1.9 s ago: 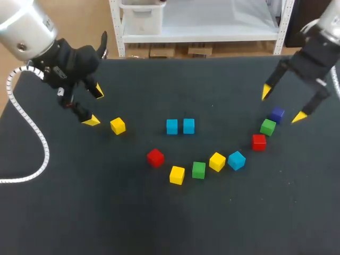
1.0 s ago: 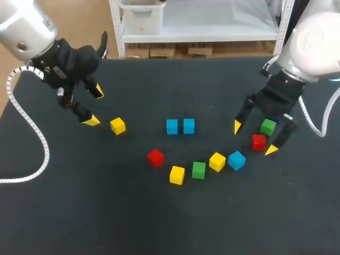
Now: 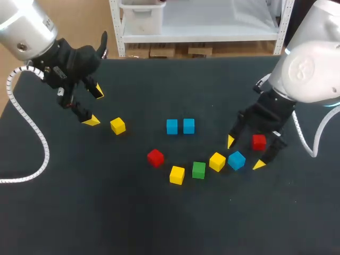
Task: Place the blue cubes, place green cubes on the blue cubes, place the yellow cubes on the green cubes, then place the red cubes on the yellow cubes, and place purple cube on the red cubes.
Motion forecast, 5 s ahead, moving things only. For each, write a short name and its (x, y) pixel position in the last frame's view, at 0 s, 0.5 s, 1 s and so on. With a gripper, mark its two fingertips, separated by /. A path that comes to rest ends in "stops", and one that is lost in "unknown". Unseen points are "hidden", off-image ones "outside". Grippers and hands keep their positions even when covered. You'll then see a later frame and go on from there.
blue cube: (236, 160) (236, 160) (234, 148) (230, 129) (223, 126) (215, 123) (209, 122) (206, 124) stops
robot's right gripper: (254, 167)/(230, 148) (243, 162)/(233, 153) (242, 151)/(235, 143) (235, 131)/(231, 123) (226, 126)/(224, 118) (217, 122)/(216, 114) (214, 125)/(214, 118) (212, 128)/(211, 120) stops

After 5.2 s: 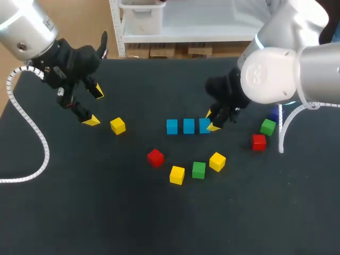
robot's right gripper: (210, 129)/(209, 121) (210, 129)/(209, 120) (211, 129)/(209, 119) (210, 128)/(209, 120) (210, 128)/(209, 120) (210, 129)/(208, 120) (211, 130)/(209, 121) (213, 131)/(211, 118) (229, 124)/(224, 102) (252, 124)/(241, 100) (278, 127)/(256, 105)

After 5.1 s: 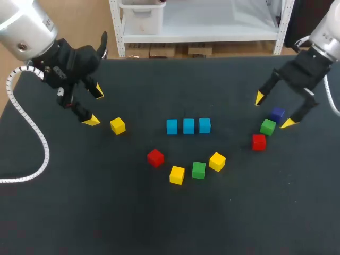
green cube: (268, 127) (268, 127) (268, 127) (268, 127) (265, 118) (250, 111) (233, 104) (214, 103) (203, 106) (200, 110) (199, 113)
robot's right gripper: (280, 126)/(258, 105) (288, 123)/(259, 108) (283, 131)/(254, 117) (278, 131)/(259, 121) (269, 122)/(260, 117) (260, 106)/(254, 99) (236, 108)/(235, 99) (215, 107)/(213, 98) (206, 109)/(206, 101) (203, 115)/(202, 106) (202, 119)/(201, 111)

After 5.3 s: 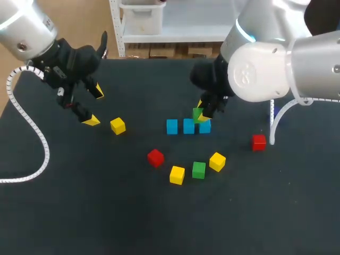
robot's right gripper: (202, 119)/(201, 111) (202, 121)/(201, 113) (201, 121)/(200, 113) (201, 121)/(200, 113) (200, 121)/(199, 114) (201, 122)/(200, 114) (200, 122)/(199, 113) (200, 123)/(198, 108) (221, 115)/(218, 92) (261, 113)/(253, 90) (289, 109)/(280, 86)

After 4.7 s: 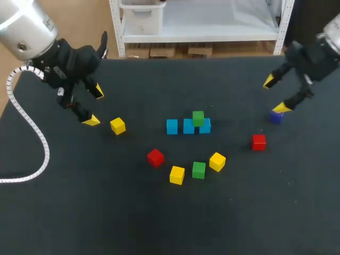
robot's left gripper: (100, 97)/(96, 122) (100, 97)/(96, 122) (100, 97)/(96, 122) (100, 97)/(96, 122) (119, 102)/(119, 127) (151, 116)/(151, 144) (178, 129)/(175, 158) (195, 146)/(192, 176) (196, 153)/(193, 182) (196, 156)/(194, 182) (194, 162)/(193, 172)
robot's right gripper: (274, 110)/(266, 88) (292, 110)/(284, 86) (309, 107)/(299, 84) (312, 104)/(301, 82) stops

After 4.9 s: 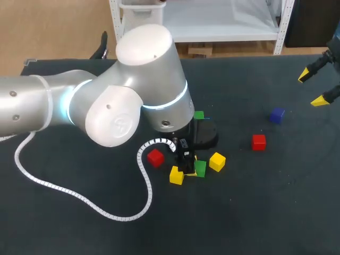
green cube: (199, 168) (192, 157) (173, 134) (174, 121) (180, 118) stops
robot's left gripper: (194, 163)/(193, 173) (186, 153)/(187, 162) (166, 130)/(167, 139) (167, 117)/(168, 126) (173, 114)/(173, 122) stops

